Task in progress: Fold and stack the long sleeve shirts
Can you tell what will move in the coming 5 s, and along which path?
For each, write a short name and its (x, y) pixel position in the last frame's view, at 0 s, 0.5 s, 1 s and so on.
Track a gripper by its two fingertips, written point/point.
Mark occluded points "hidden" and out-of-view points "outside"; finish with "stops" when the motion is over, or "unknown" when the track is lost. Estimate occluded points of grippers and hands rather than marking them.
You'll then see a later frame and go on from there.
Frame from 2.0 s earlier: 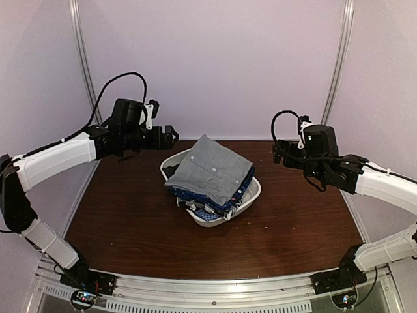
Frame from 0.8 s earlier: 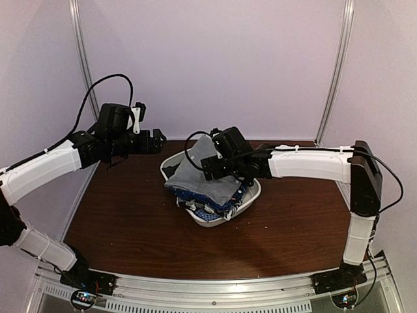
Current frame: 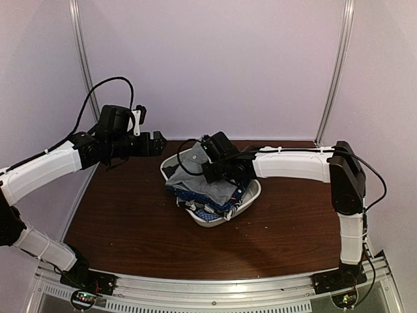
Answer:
grey long sleeve shirt: (208, 171) (211, 150) (269, 135) (295, 152) (312, 168) (306, 178) (292, 185) (273, 183) (229, 160) (229, 198) (229, 204)
white laundry basket with clothes: (210, 187) (210, 187) (210, 187) (210, 187) (207, 185) (181, 171) (146, 158) (123, 153) stops
robot's left gripper: (143, 144)/(166, 142) (155, 142)/(176, 142) (200, 146)/(220, 150) (268, 187)/(289, 195) (267, 204)/(288, 208) (232, 182)/(253, 179) (183, 161)/(201, 155) (161, 150)/(179, 145) (160, 122)/(179, 120) (156, 131)/(176, 130) (177, 190)/(196, 197)
robot's right gripper: (213, 168)/(213, 168) (238, 121)/(238, 121) (316, 72)/(316, 72) (332, 111)/(332, 111) (338, 121)/(339, 121) (322, 134)/(323, 134) (305, 140)/(306, 140) (279, 148)/(280, 148) (243, 116)/(243, 116) (247, 172)/(268, 171) (237, 224)/(262, 217)

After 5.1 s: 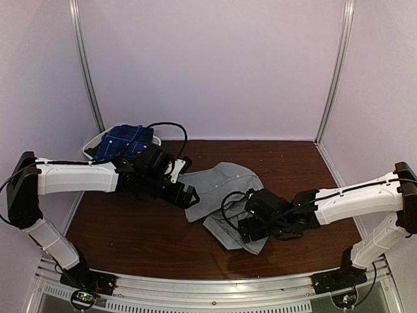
grey long sleeve shirt: (229, 204) (231, 204) (233, 201) (241, 194) (271, 191) (240, 212) (240, 212) (240, 212) (246, 213) (259, 218) (259, 218)
robot's left gripper: (179, 193)/(199, 201) (193, 209)/(209, 218) (195, 201)/(195, 201) (207, 188)/(207, 188) (216, 166)/(216, 166) (176, 196)/(192, 199) (185, 183)/(204, 188) (188, 194)/(205, 199) (208, 211)/(208, 211) (217, 220)/(217, 220) (217, 219)/(218, 219)
robot's right gripper: (239, 230)/(263, 223) (247, 245)/(269, 241) (258, 236)/(258, 236) (287, 175)/(287, 175) (276, 116)/(276, 116) (244, 151)/(263, 151) (277, 182)/(298, 184) (287, 194)/(303, 198) (305, 184)/(305, 184) (311, 188)/(322, 192) (313, 207)/(323, 212)

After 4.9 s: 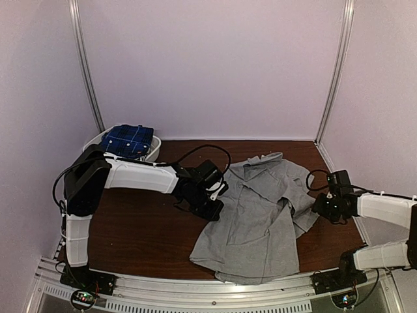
grey long sleeve shirt: (259, 218) (259, 218) (259, 218) (262, 218) (259, 218) (259, 218) (258, 215) (250, 207) (240, 203) (232, 199) (228, 195)
robot's left gripper: (217, 219)/(218, 219) (218, 218)/(219, 218) (221, 217)/(221, 217) (220, 216)/(225, 217) (223, 170)/(243, 174) (226, 163)/(243, 166) (224, 159)/(224, 159) (177, 122)/(177, 122) (143, 108)/(143, 108) (122, 112)/(122, 112) (115, 115)/(115, 115)
robot's right gripper: (313, 206)/(324, 212) (308, 208)/(317, 214) (312, 204)/(312, 204) (317, 149)/(317, 149) (258, 151)/(258, 151) (232, 142)/(232, 142) (236, 146)/(240, 149) (269, 170)/(276, 174) (272, 185)/(280, 188) (281, 188)/(289, 192) (275, 173)/(284, 175)

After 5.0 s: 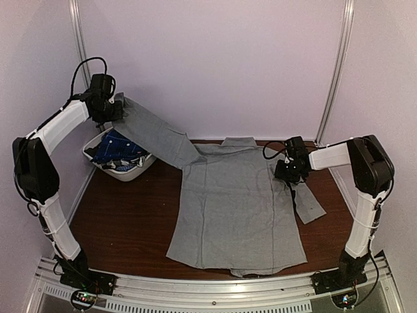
grey long sleeve shirt: (228, 195) (232, 197) (237, 203) (239, 205) (235, 206) (230, 208) (229, 209) (230, 208) (232, 207) stops
robot's left gripper: (115, 115)/(115, 115) (145, 114)/(146, 114) (202, 163)/(203, 163) (199, 191)/(200, 191) (188, 195)/(189, 195) (184, 196)/(185, 196) (187, 181)/(188, 181) (188, 168)/(189, 168) (189, 143)/(190, 143) (200, 125)/(201, 125) (214, 138)/(214, 138)
robot's right gripper: (276, 174)/(284, 176) (275, 164)/(287, 167) (290, 176)/(302, 181) (298, 190)/(307, 196) (323, 192)/(331, 200) (330, 177)/(340, 186) (293, 163)/(305, 168) (278, 168)/(286, 170) (293, 173)/(301, 176) (274, 143)/(287, 147) (231, 126)/(247, 128)

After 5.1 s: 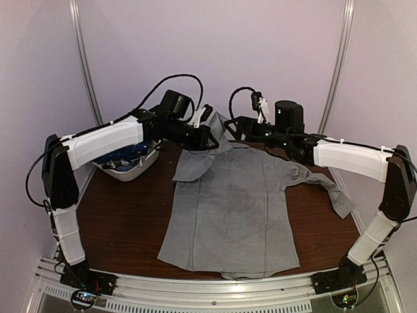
grey long sleeve shirt: (234, 208) (234, 208) (234, 208) (234, 208) (234, 210) (235, 210) (235, 210) (235, 210) (233, 209) (234, 206) (241, 204)
robot's left gripper: (217, 146)/(218, 146) (221, 151)/(222, 151) (222, 158)/(223, 158) (218, 162)/(225, 162) (182, 185)/(193, 186) (155, 242)/(165, 243) (156, 257)/(164, 258) (158, 258)/(162, 258) (153, 250)/(153, 250) (158, 228)/(158, 228) (191, 229)/(191, 229)
robot's right gripper: (226, 123)/(241, 126) (219, 129)/(232, 131) (217, 134)/(223, 134) (221, 135)/(221, 135) (233, 140)/(233, 140) (237, 141)/(237, 141) (238, 139)/(238, 139) (238, 139)/(238, 139) (237, 129)/(237, 129) (249, 100)/(249, 100) (279, 99)/(279, 99)

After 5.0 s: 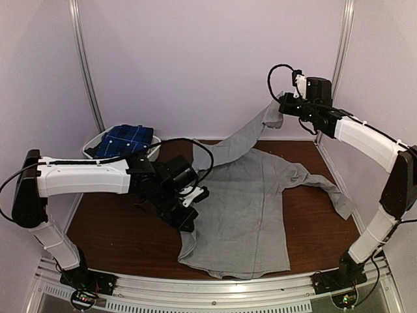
robot's left gripper: (193, 231)/(193, 231) (203, 244)/(203, 244) (207, 246)/(207, 246) (204, 244)/(212, 251) (196, 206)/(205, 209) (193, 196)/(202, 196) (188, 201)/(197, 202) (187, 211)/(195, 211) (188, 220)/(196, 221) (191, 221)/(198, 222) (191, 225)/(198, 225)
robot's right gripper: (280, 99)/(280, 99) (294, 101)/(294, 101) (296, 100)/(296, 100) (289, 118)/(289, 118) (263, 138)/(263, 138) (227, 180)/(227, 180) (207, 207)/(207, 207) (205, 214)/(216, 209) (214, 210)/(227, 205) (216, 226)/(224, 222) (215, 233)/(222, 229)

